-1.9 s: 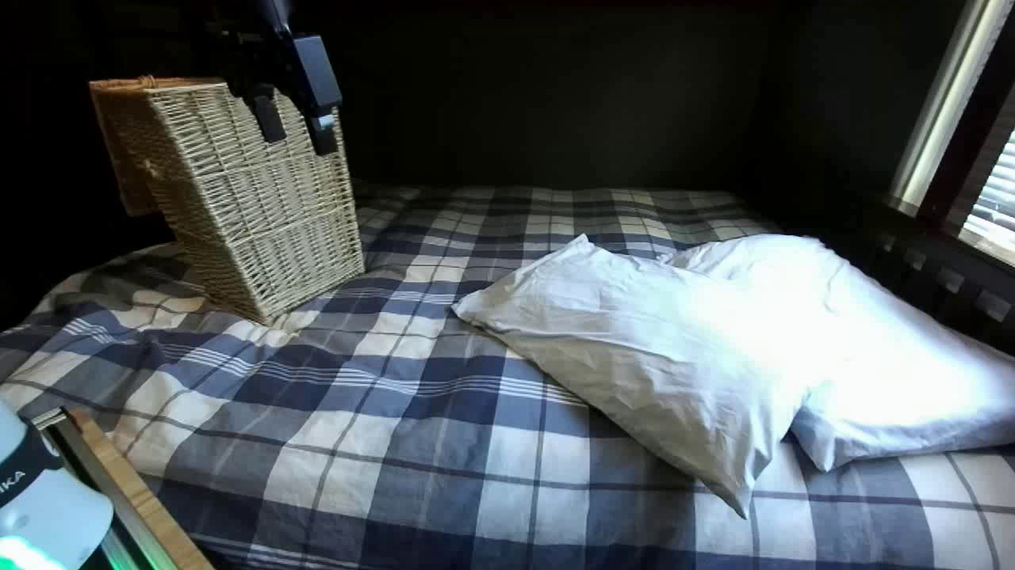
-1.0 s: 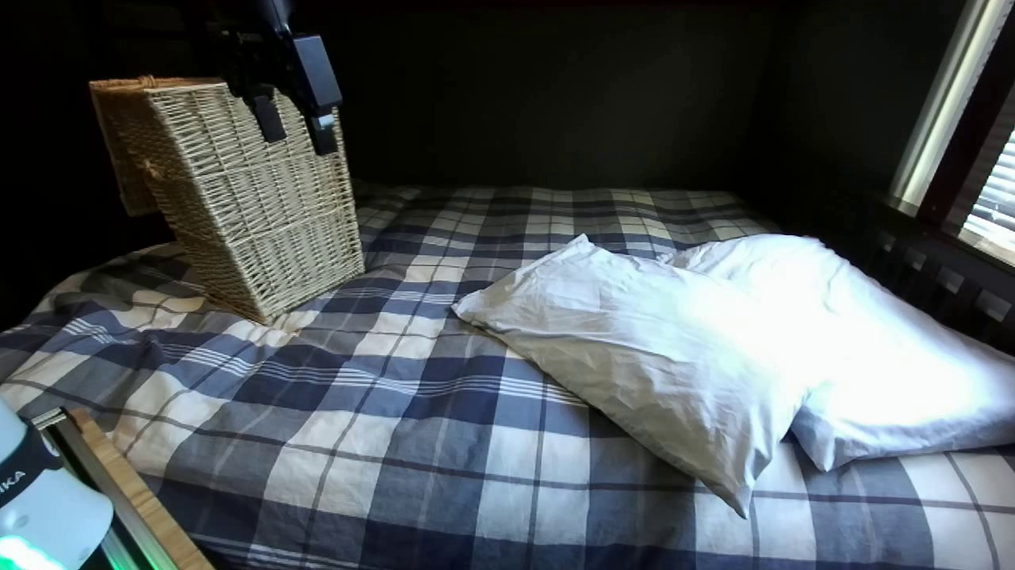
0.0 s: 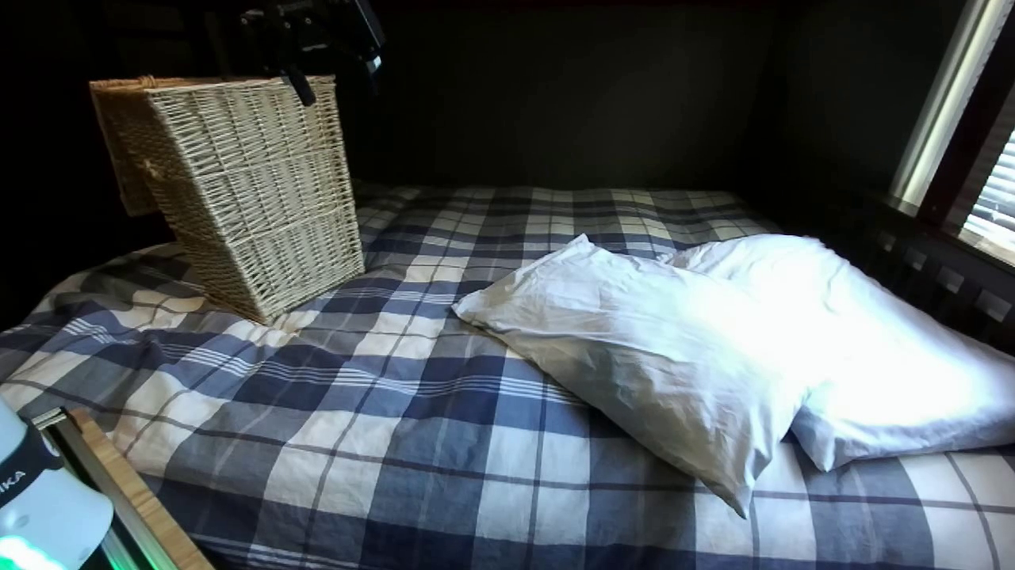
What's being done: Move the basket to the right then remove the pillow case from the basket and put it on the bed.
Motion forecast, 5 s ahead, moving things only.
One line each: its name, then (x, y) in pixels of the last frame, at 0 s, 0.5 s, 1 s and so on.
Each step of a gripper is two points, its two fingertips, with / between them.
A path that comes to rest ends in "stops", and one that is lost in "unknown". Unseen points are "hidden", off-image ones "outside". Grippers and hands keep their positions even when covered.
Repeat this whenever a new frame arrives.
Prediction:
gripper: (377, 95)/(315, 106) (382, 86)/(316, 104) (329, 71)/(266, 83) (283, 54)/(224, 63) (243, 63)/(187, 69) (229, 54)/(176, 59) (232, 53)/(179, 56) (235, 62)/(188, 58) (234, 66)/(188, 61) (235, 81)/(196, 71) (236, 106)/(211, 96)

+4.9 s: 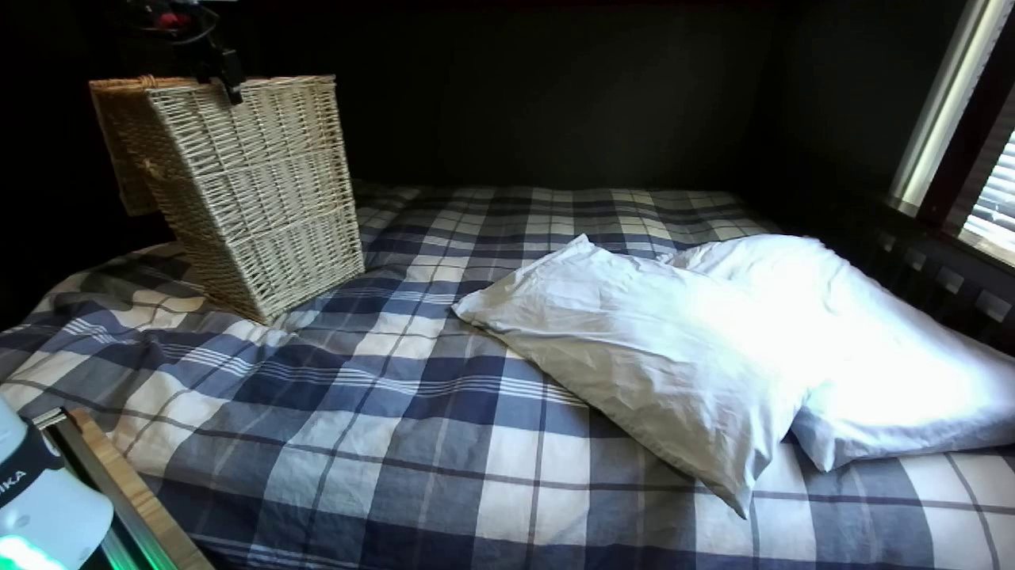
wicker laundry basket: (239, 187) (236, 186) (232, 185) (221, 187) (218, 202) (217, 221) (218, 230) stops
gripper: (237, 103)/(210, 92) (212, 107)/(203, 104) (200, 111)/(195, 110) (164, 92)/(160, 92) (152, 88)/(148, 89) (175, 112)/(170, 113) (178, 115)/(167, 116) (186, 24)/(144, 35) (221, 22)/(161, 32) (245, 72)/(180, 72) (244, 118)/(179, 113)

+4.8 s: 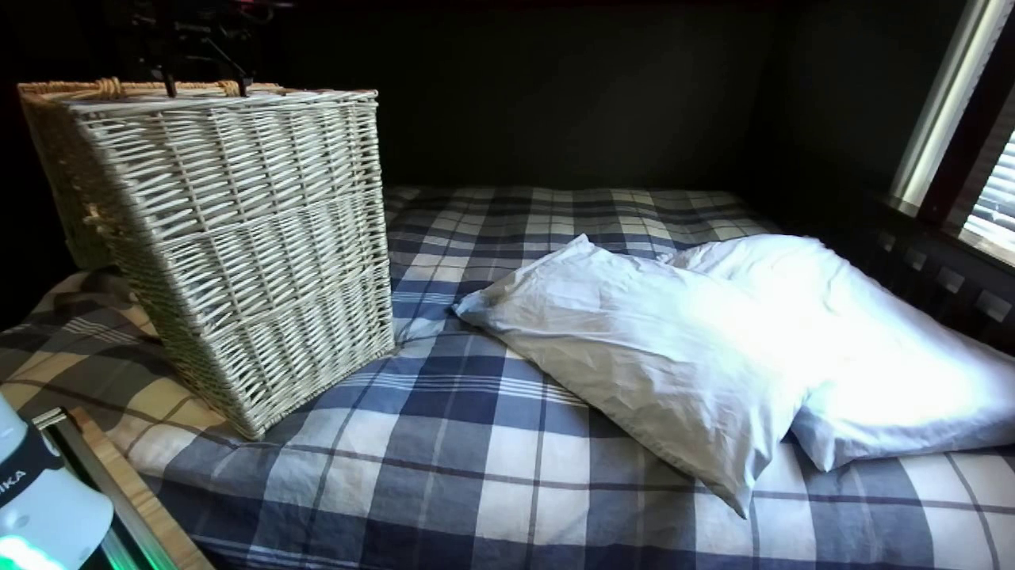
gripper: (243, 103)/(177, 98) (247, 133)/(183, 128) (251, 131)/(189, 128) (269, 166)/(212, 167) (292, 198)/(239, 202) (292, 209)/(238, 216) (297, 227)/(245, 236) (313, 236)/(265, 248) (330, 233)/(284, 246) stops

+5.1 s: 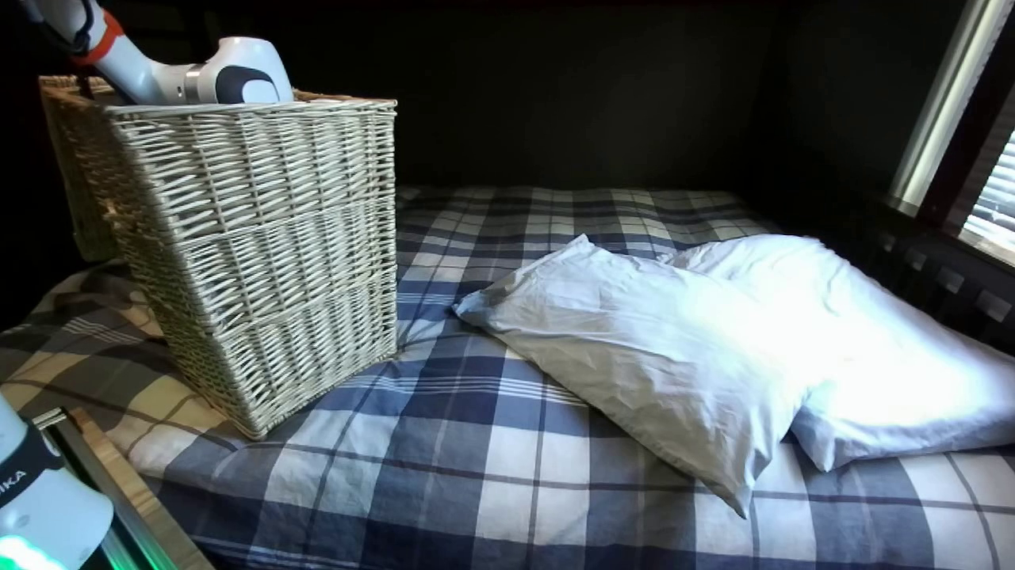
gripper: (334, 234)/(289, 247) (347, 242)/(304, 258) (353, 245)/(311, 261) (357, 245)/(315, 260) (364, 249)/(324, 266) (372, 255)/(332, 276) (382, 258)/(340, 280) (373, 276)/(328, 292) (376, 278)/(333, 294) stops

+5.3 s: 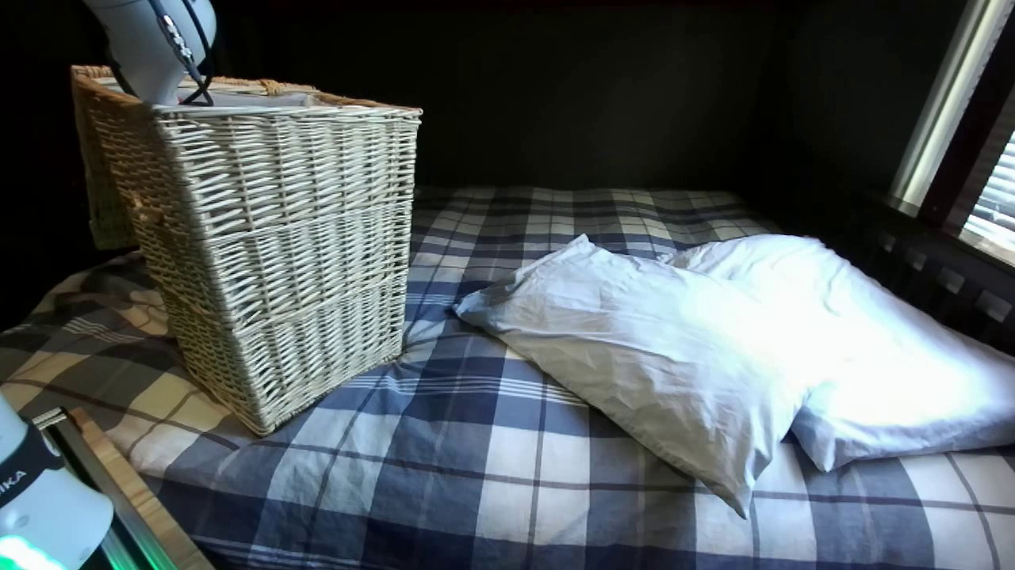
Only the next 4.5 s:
wicker laundry basket: (255, 234) (255, 234) (251, 233) (244, 234) (237, 235) stops
light grey pillow case: hidden hidden hidden hidden hidden hidden (301, 203) (281, 137) (268, 101) (260, 72)
gripper: (375, 285)/(347, 297) (365, 293)/(360, 295) (355, 291)/(354, 292) (339, 246)/(338, 246) (339, 192)/(337, 193) (332, 143)/(330, 144) (307, 97)/(306, 98) (273, 23)/(272, 24) (260, 3)/(259, 4) outside

